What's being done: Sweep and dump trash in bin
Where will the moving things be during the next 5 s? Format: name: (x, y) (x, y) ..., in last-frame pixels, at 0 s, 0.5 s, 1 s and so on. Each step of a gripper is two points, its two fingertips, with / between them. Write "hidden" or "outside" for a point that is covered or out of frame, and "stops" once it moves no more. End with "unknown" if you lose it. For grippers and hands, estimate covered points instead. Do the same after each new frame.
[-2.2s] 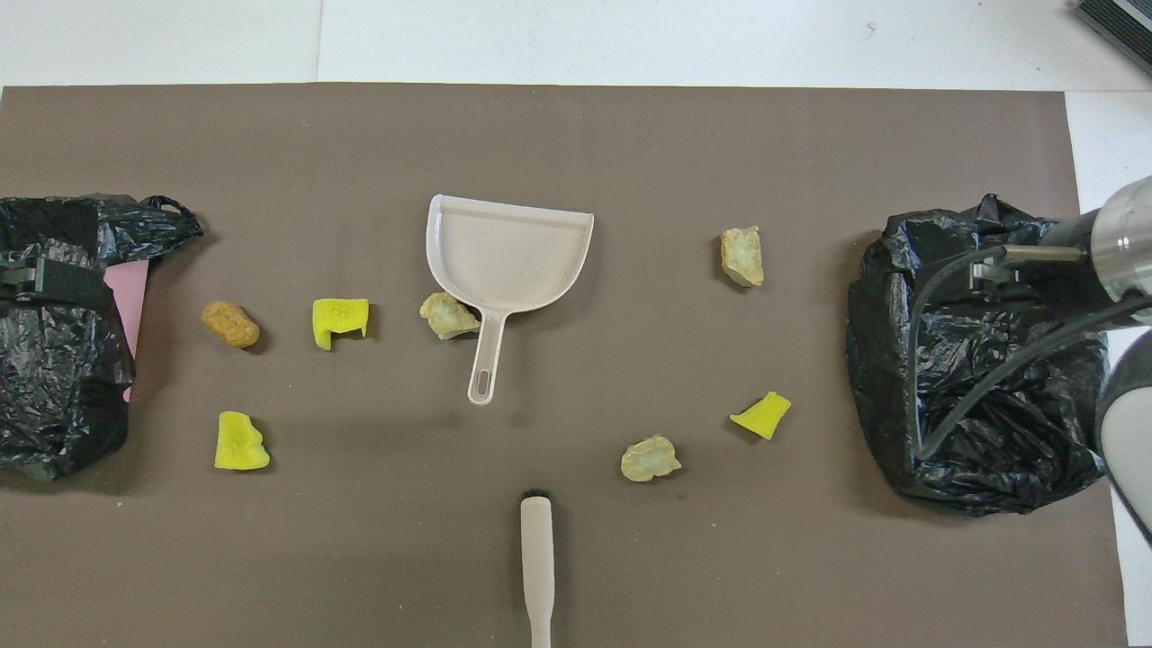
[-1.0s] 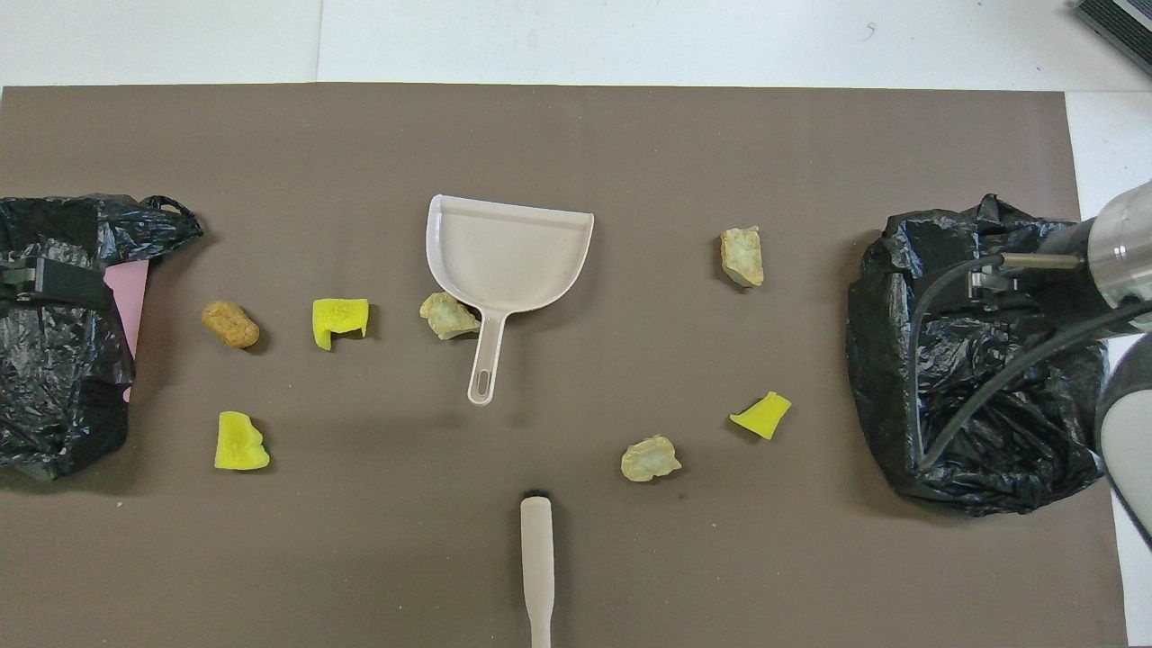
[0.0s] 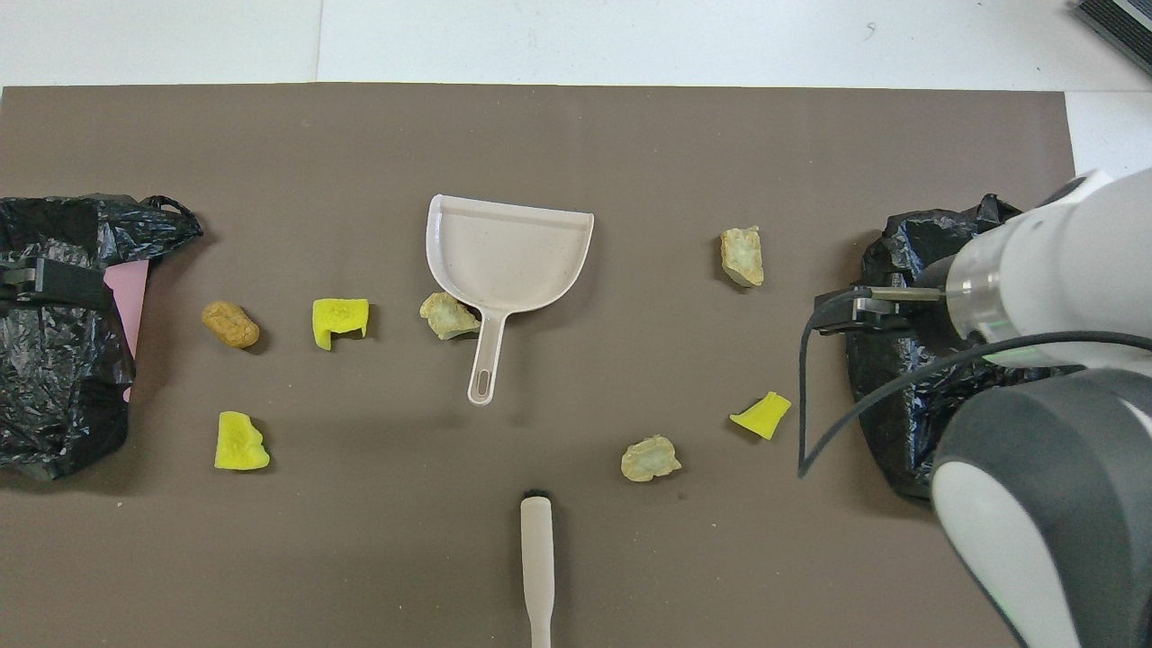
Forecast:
beige dustpan: (506, 265) (506, 265) (506, 265) (506, 265) (506, 265) (506, 265) (506, 265) (515, 261) (538, 244) (555, 213) (571, 221)
robot's left gripper: (99, 298)/outside (99, 298)/outside (99, 298)/outside (99, 298)/outside (99, 298)/outside (99, 298)/outside (120, 308)/(22, 311) (187, 339)/(100, 337) (204, 348)/(118, 344) (268, 365)/(185, 352) (395, 397)/(320, 386)
robot's right gripper: (921, 335)/(827, 325) (800, 310)/(714, 300) (654, 300)/(577, 290) (558, 333)/(486, 322) (525, 341)/(457, 331) (510, 356)/(446, 346) (508, 358)/(455, 349) (506, 355)/(485, 351) (561, 316)/(538, 315) (645, 286)/(624, 298) (696, 274)/(686, 296)

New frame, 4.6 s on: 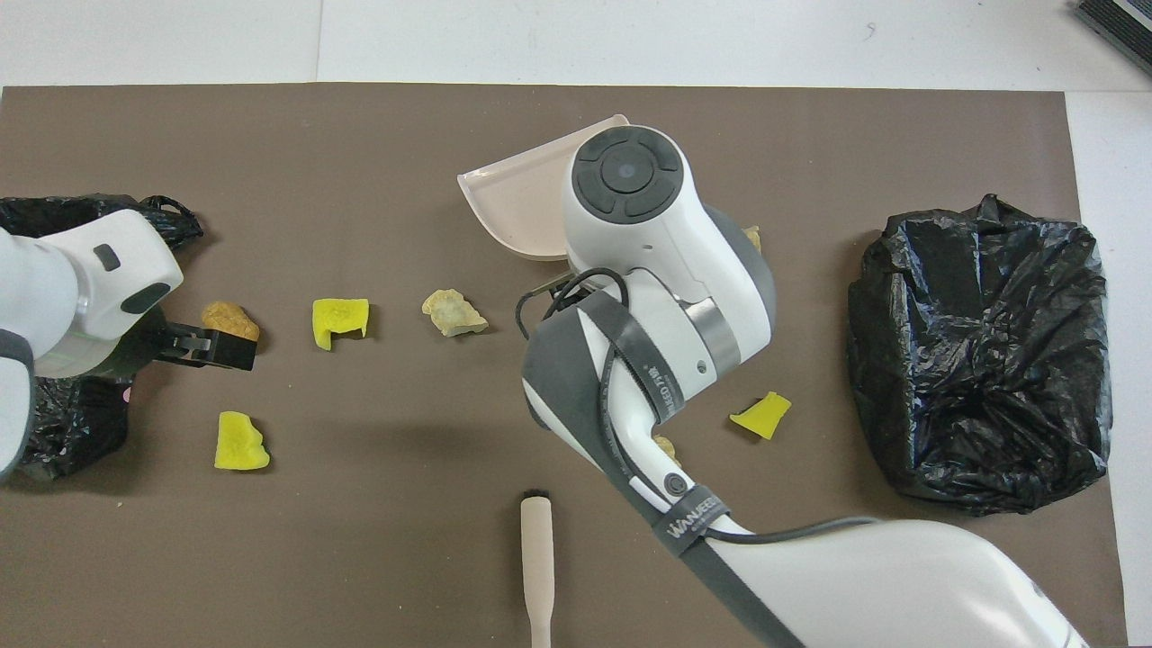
beige dustpan: (560, 205) (576, 227) (615, 309) (609, 320) (599, 324) stops
beige hand brush: (538, 590) (538, 590) (538, 590) (538, 590) (538, 590) (538, 591) (528, 578) (472, 507) (399, 451) (242, 404) (197, 378)
robot's left gripper: (296, 370)/(216, 357) (420, 411)/(347, 399) (495, 457)/(424, 447) (544, 540)/(475, 530) (577, 637)/(507, 630) outside outside (497, 556)/(477, 562) (399, 470)/(379, 481) (275, 439)/(255, 451) (214, 424)/(194, 433)
robot's right gripper: (662, 285)/(642, 299) (706, 273)/(699, 295) (715, 285)/(717, 307) (699, 289)/(702, 310) stops

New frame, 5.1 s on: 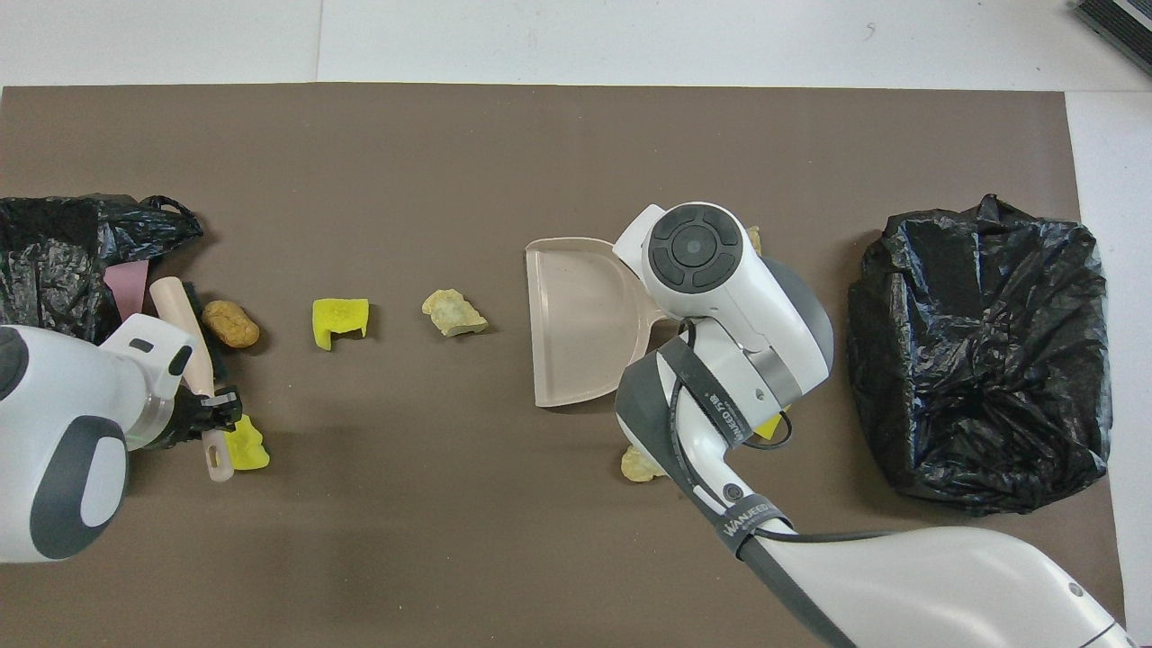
beige hand brush: (193, 374) (271, 367) (428, 374) (537, 383) (467, 366) (346, 384) (253, 435) (239, 491) (283, 476) (340, 425) (419, 395)
brown nugget: (230, 324) (300, 312) (458, 315) (570, 329) stops
notched yellow sponge piece: (338, 319) (345, 317) (480, 289) (579, 291) stops
small croissant-like pastry: (454, 313) (454, 313) (511, 283) (570, 271) stops
chunky yellow sponge piece: (239, 443) (239, 443) hidden (239, 443) (239, 443) hidden hidden (248, 425) (292, 397) (363, 357) (451, 330)
robot's left gripper: (223, 421)/(203, 429) (322, 414)/(303, 418) (450, 424)/(432, 425) (557, 438)/(538, 438) (505, 405)/(487, 412) (371, 416)/(353, 427) (282, 483)/(264, 499) (279, 554)/(261, 570) (328, 509)/(310, 522) (380, 453)/(361, 461) (484, 434)/(466, 439)

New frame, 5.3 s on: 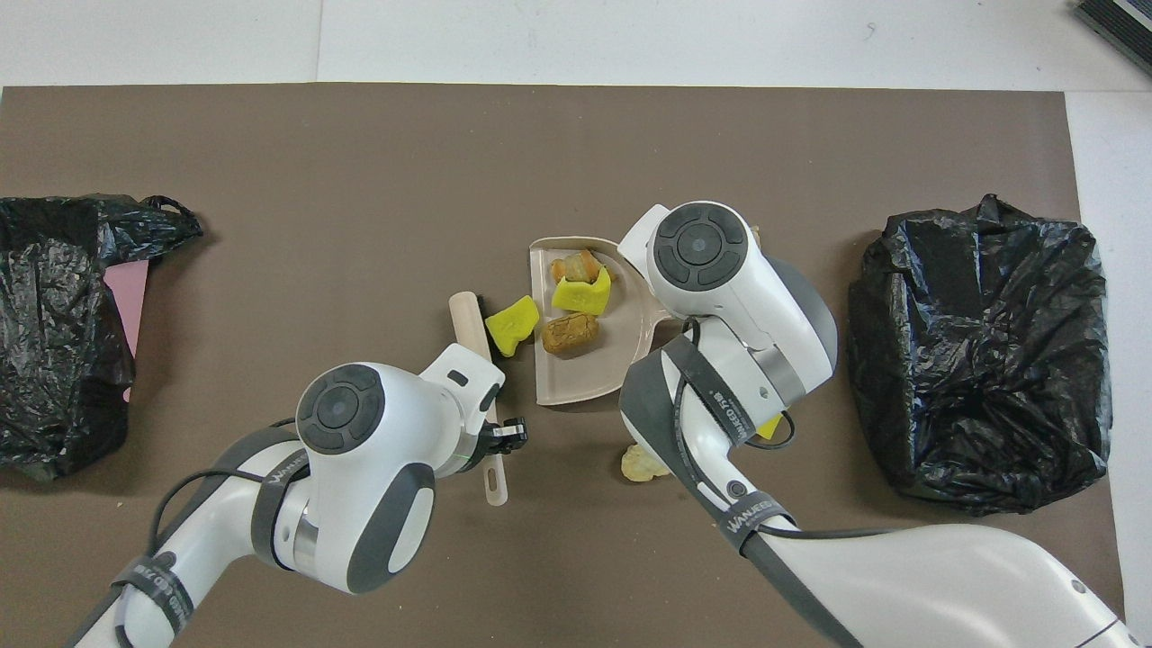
beige dustpan: (598, 317) (601, 315) (603, 315) (605, 313) (688, 255) (835, 261) (965, 299) (1047, 354) (1083, 377) (1100, 380) (1134, 372)
beige hand brush: (481, 394) (543, 408) (502, 433) (474, 429) (516, 519) (520, 530) stops
brown nugget: (571, 333) (617, 335) (619, 333) (621, 333) (706, 280) (851, 288) (981, 323) (1063, 374) (1056, 404) (983, 419) (1001, 419)
notched yellow sponge piece: (583, 293) (596, 292) (603, 290) (603, 288) (690, 230) (832, 240) (960, 278) (1040, 332) (1039, 357) (983, 364) (1003, 362)
small croissant-like pastry: (576, 270) (583, 268) (587, 268) (587, 268) (675, 204) (814, 207) (938, 243) (1015, 299) (1019, 327) (976, 335) (976, 337)
chunky yellow sponge piece: (513, 324) (566, 322) (565, 343) (565, 342) (643, 284) (786, 300) (919, 341) (1008, 393) (1011, 419) (958, 428) (967, 432)
robot's left gripper: (539, 451)/(521, 455) (581, 466)/(562, 469) (520, 485)/(501, 487) (504, 501)/(484, 505) (540, 584)/(520, 588) (542, 591)/(523, 594) (555, 566)/(496, 580) (523, 455)/(458, 481) (446, 345)/(379, 371) (322, 295)/(246, 316) (257, 296)/(173, 296)
robot's right gripper: (700, 295)/(701, 317) (702, 295)/(704, 316) (702, 295)/(704, 316) (720, 289)/(719, 311) (814, 247)/(813, 271) (986, 246)/(985, 273) (1140, 303)/(1142, 330) outside outside outside outside

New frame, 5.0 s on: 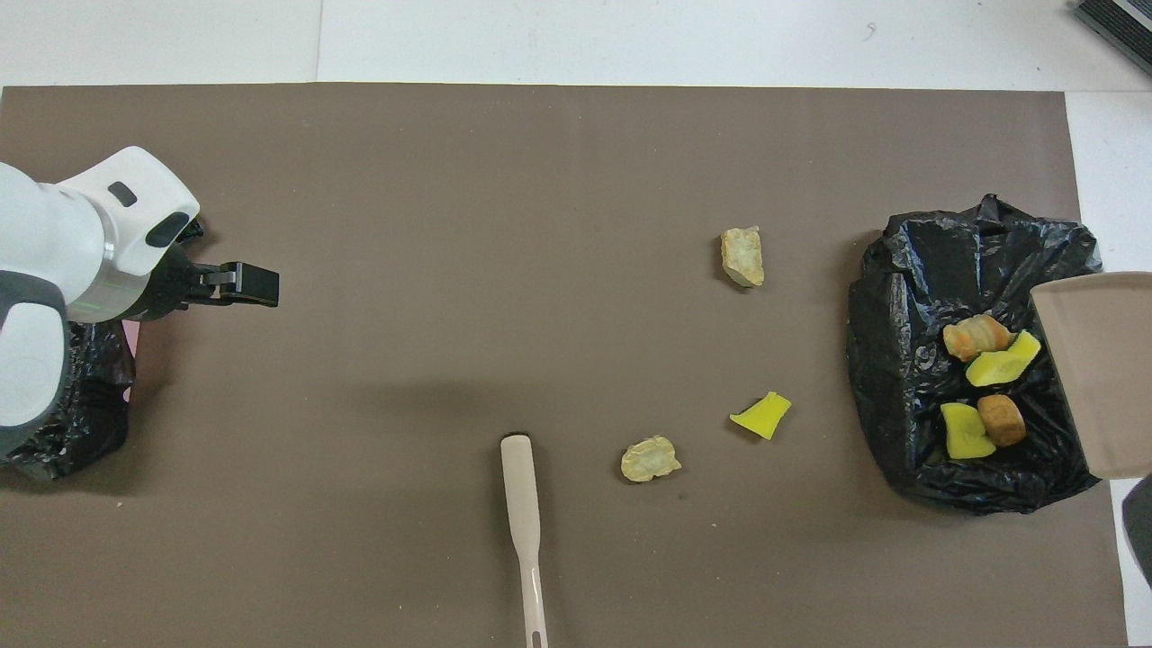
beige dustpan: (1134, 373) (1092, 334) (1004, 288) (739, 167) (592, 132) (570, 147) (507, 202) (496, 225) (497, 244) stops
robot's left gripper: (258, 296)/(173, 296) (175, 306)/(78, 298) (154, 319)/(56, 302) stops
robot's right gripper: outside outside (1032, 218)/(1027, 251) (813, 209)/(796, 234) (652, 244)/(628, 256) (545, 299)/(521, 303) (502, 322)/(479, 321) (503, 336)/(480, 335) (506, 342)/(484, 342) (515, 341)/(468, 340) (548, 432)/(480, 435)

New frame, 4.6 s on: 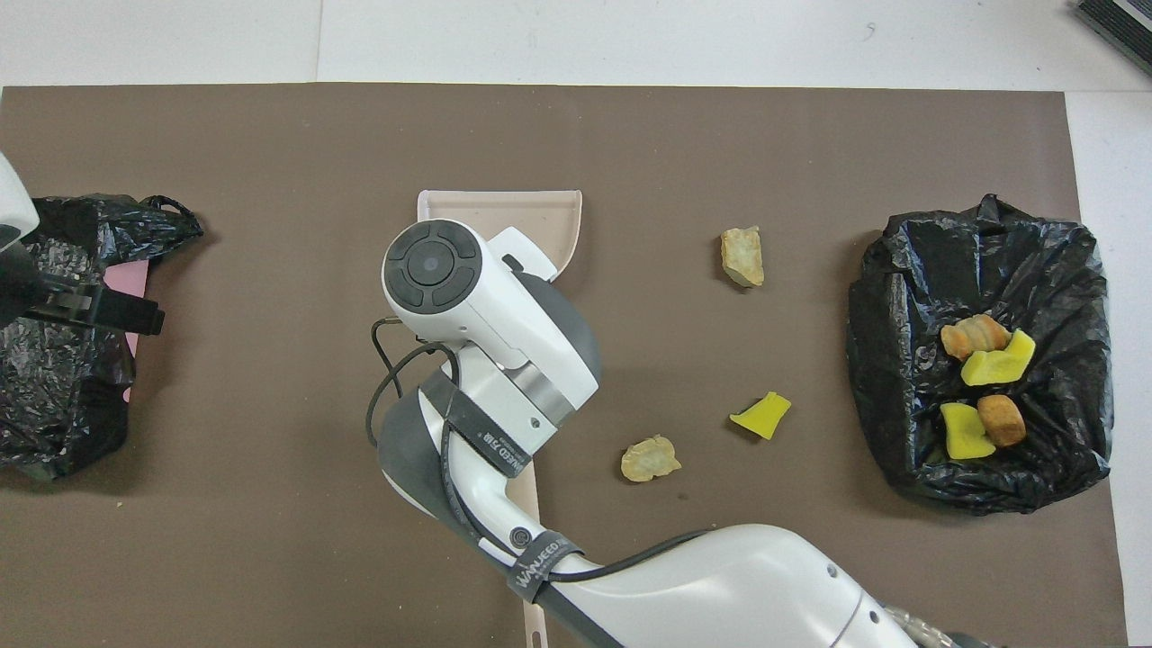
beige hand brush: (526, 535) (526, 535) (526, 535) (526, 535) (526, 535) (526, 535) (519, 533) (559, 523) (636, 505) (723, 506) (782, 514)
robot's right gripper: (527, 351)/(469, 352) (557, 465)/(485, 470) (573, 570)/(503, 580) (569, 608)/(507, 622) (562, 604)/(507, 617) (553, 603)/(513, 611) (537, 607)/(518, 610) (574, 607)/(554, 608) (686, 577)/(665, 573) (743, 570)/(723, 562) (781, 577)/(762, 567)

